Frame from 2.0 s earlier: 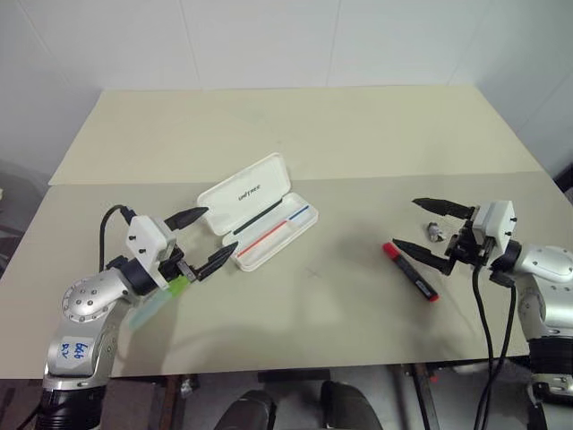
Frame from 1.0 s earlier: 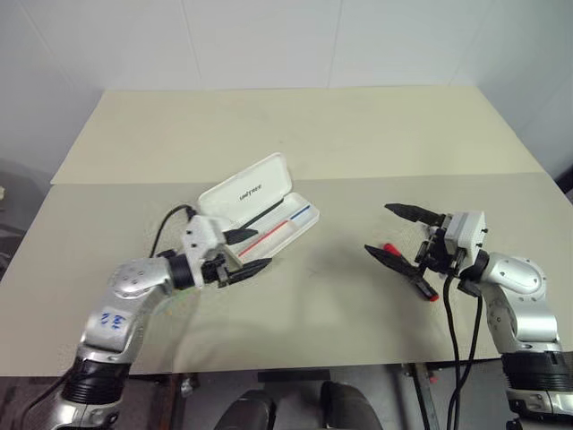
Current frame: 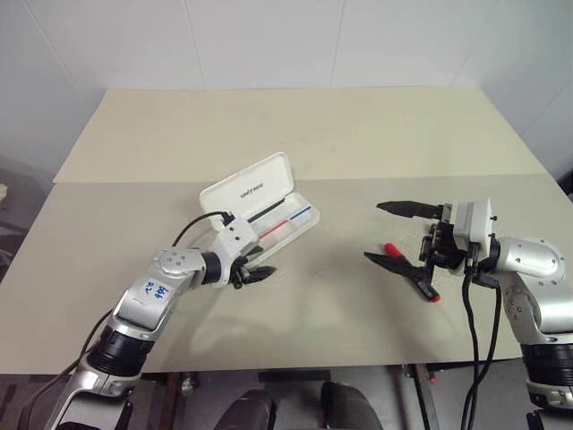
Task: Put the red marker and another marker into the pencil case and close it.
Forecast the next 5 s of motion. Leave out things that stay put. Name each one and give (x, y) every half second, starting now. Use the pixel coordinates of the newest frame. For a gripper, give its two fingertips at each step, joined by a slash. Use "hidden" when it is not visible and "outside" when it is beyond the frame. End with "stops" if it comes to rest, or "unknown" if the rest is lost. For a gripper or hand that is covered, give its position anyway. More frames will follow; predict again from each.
white pencil case: (260, 212) (267, 210) (312, 235) (326, 246) (326, 242) (326, 242) (325, 242) (319, 241) (312, 241) stops
red-capped black marker: (412, 272) (416, 273) (422, 277) (422, 277) (421, 275) (421, 275) (419, 275) (412, 272) (403, 263) (411, 236) (341, 255)
green-capped highlighter: hidden hidden hidden hidden hidden hidden hidden (158, 301) (151, 307) (149, 308) (145, 312)
small grey figurine eraser: hidden hidden hidden hidden hidden hidden (444, 235) (438, 233) (430, 230) (429, 229) (424, 227)
left gripper: (264, 249)/(277, 269) (266, 253)/(270, 259) (293, 278)/(297, 286) (298, 288)/(301, 297) (311, 272)/(314, 311) (312, 274)/(318, 314) (292, 232)/(300, 278) (246, 237)/(251, 285) (236, 238)/(242, 284) (232, 239)/(239, 284) (224, 241)/(234, 285)
right gripper: (376, 205)/(364, 254) (375, 198)/(363, 247) (375, 197)/(362, 245) (374, 196)/(362, 245) (380, 195)/(364, 244) (381, 196)/(365, 244) (416, 234)/(394, 264) (430, 267)/(409, 288) (415, 264)/(405, 272) (424, 237)/(415, 248) (354, 252)/(350, 266)

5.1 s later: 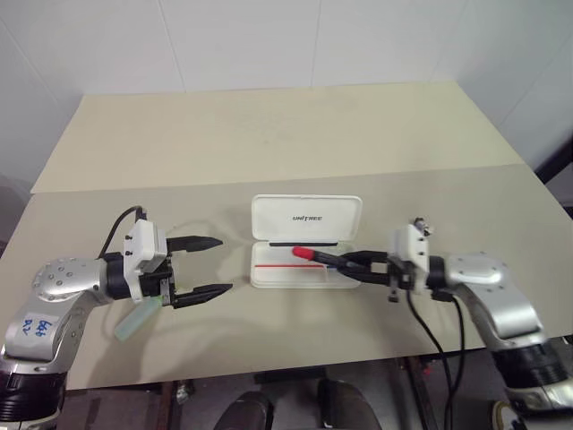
red-capped black marker: (327, 259) (310, 250) (311, 253) (309, 253) (309, 253) (306, 254) (307, 253) (309, 253) (309, 253) (312, 252) (314, 253)
green-capped highlighter: (144, 313) (144, 314) (143, 314) (141, 313) (145, 312) (141, 316) (146, 309) (181, 285) (247, 273) (288, 273) (292, 271)
left gripper: (223, 242)/(233, 286) (216, 245)/(229, 288) (213, 249)/(228, 291) (152, 268)/(180, 302) (122, 299)/(152, 327) (141, 296)/(165, 319) (147, 296)/(163, 308) (186, 272)/(199, 288) (253, 263)/(260, 281) (292, 264)/(297, 283) (300, 259)/(303, 282)
right gripper: (340, 255)/(337, 270) (320, 244)/(319, 255) (308, 234)/(310, 274) (335, 208)/(338, 258) (341, 221)/(350, 272) (343, 229)/(354, 280) (349, 231)/(359, 283) (355, 236)/(364, 286) (376, 249)/(379, 298) (394, 258)/(391, 307) (396, 256)/(390, 304)

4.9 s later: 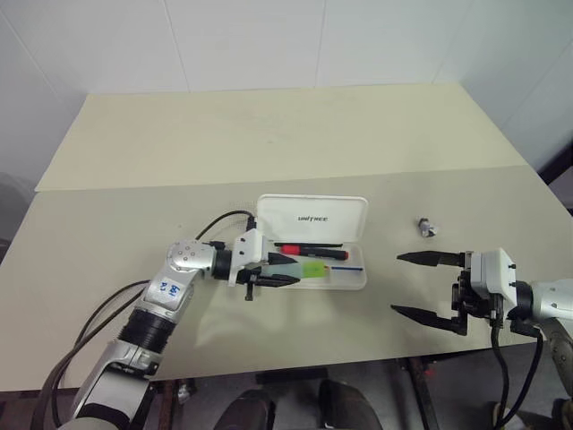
white pencil case: (312, 242) (312, 242) (310, 242) (308, 242) stops
red-capped black marker: (314, 253) (314, 253) (313, 253) (312, 253) (303, 253) (303, 253) (305, 253) stops
green-capped highlighter: (292, 270) (293, 277) (292, 277) (291, 277) (282, 278) (283, 278) (285, 278) stops
small grey figurine eraser: (427, 228) (427, 228) (425, 226) (423, 226) (415, 222) (416, 219) (384, 241) (352, 264) (344, 272) (333, 271) (336, 273)
left gripper: (298, 262)/(301, 280) (307, 246)/(311, 290) (274, 233)/(280, 277) (263, 220)/(270, 267) (264, 210)/(273, 257) (266, 208)/(275, 256) (268, 221)/(276, 269) (269, 234)/(277, 282) (273, 243)/(282, 291) (276, 239)/(284, 288) (275, 237)/(283, 287)
right gripper: (397, 257)/(390, 305) (395, 251)/(388, 300) (423, 236)/(397, 264) (445, 219)/(407, 231) (424, 215)/(406, 214) (416, 211)/(407, 212) (382, 234)/(378, 240) (348, 258)/(348, 268) (339, 266)/(341, 277) (329, 265)/(329, 276) (333, 245)/(335, 285)

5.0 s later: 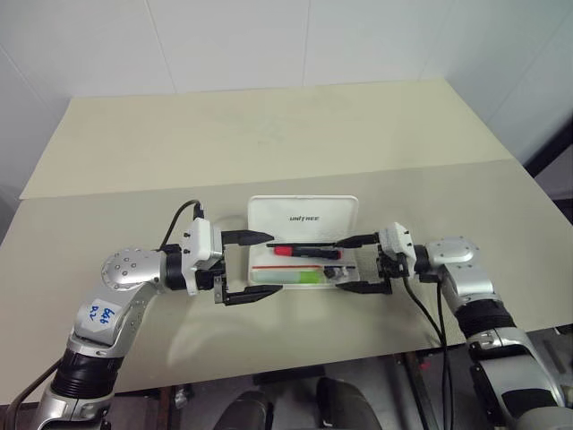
left gripper: (275, 237)/(283, 287) (275, 234)/(283, 283) (281, 239)/(288, 277) (301, 250)/(304, 268) (321, 261)/(322, 272) (340, 271)/(339, 276) (344, 265)/(343, 269) (347, 257)/(347, 261) (305, 236)/(305, 239) (231, 217)/(233, 220) (253, 198)/(255, 201)
right gripper: (333, 245)/(335, 285) (338, 237)/(341, 280) (355, 235)/(358, 280) (372, 234)/(371, 279) (380, 237)/(378, 282) (389, 240)/(384, 285) (389, 238)/(384, 283) (390, 236)/(383, 280) (388, 230)/(380, 275) (383, 227)/(375, 270) (379, 227)/(372, 270)

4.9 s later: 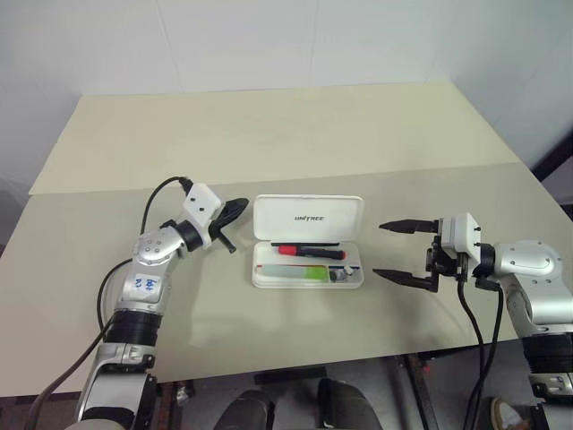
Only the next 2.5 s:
white pencil case: (308, 242) (307, 253) (312, 261) stops
left gripper: (246, 199)/(249, 202) (276, 204)/(279, 208) (296, 244)/(298, 248) (311, 267)/(312, 271) (289, 257)/(290, 259) (267, 247)/(268, 250)
right gripper: (379, 227)/(372, 270) (379, 228)/(372, 271) (380, 221)/(372, 266) (380, 219)/(370, 264) (374, 216)/(364, 259) (368, 217)/(359, 259)

